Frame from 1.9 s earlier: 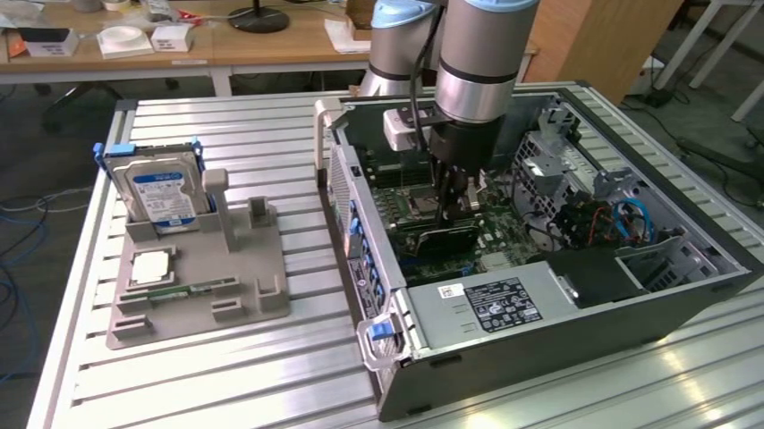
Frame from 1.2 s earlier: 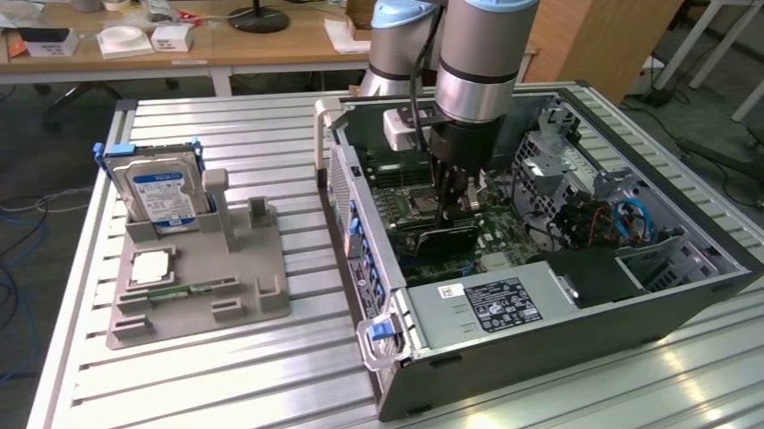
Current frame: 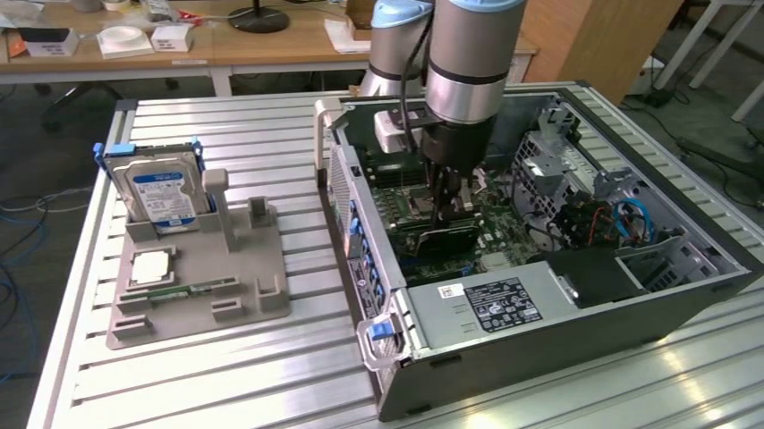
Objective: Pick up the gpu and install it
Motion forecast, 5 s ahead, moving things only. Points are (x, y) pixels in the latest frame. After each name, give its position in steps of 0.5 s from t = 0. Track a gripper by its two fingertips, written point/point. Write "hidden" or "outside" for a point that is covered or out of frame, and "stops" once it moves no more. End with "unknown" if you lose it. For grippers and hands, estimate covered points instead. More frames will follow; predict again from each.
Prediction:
gripper: (439, 226)/(439, 226) (434, 226)/(434, 226) (424, 228)/(424, 228) (413, 229)/(413, 230) (408, 230)/(408, 230) (408, 231)/(408, 231) (408, 229)/(408, 230) (408, 226)/(408, 226) (403, 226)/(403, 226) (397, 226)/(397, 226) (393, 221)/(393, 221)

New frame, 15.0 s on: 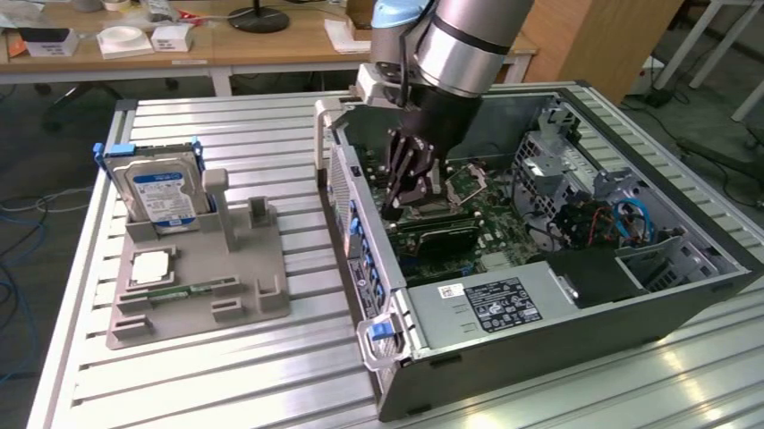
gripper: (389, 218)/(389, 218) (386, 218)/(386, 218) (381, 220)/(382, 220) (379, 223)/(379, 223) (377, 226)/(377, 226) (377, 227)/(377, 228) (378, 227)/(378, 227) (383, 226)/(383, 227) stops

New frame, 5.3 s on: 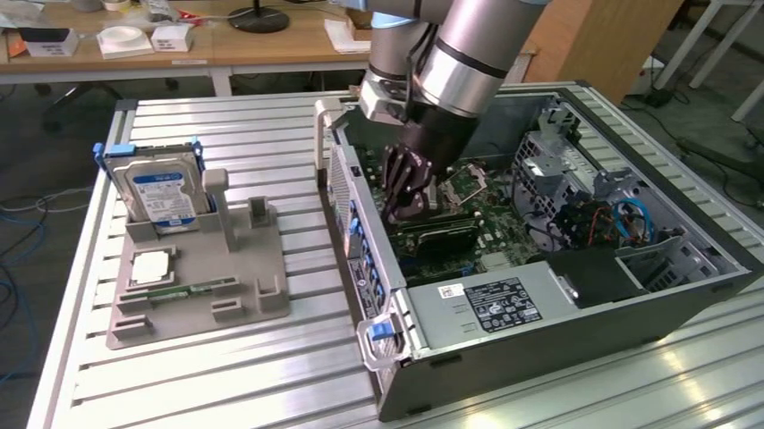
gripper: (383, 233)/(383, 233) (384, 237)/(384, 237) (385, 240)/(385, 240) (389, 241)/(389, 241) (393, 242)/(393, 242) (394, 244)/(394, 244) (391, 247)/(391, 247) (389, 249)/(389, 250) stops

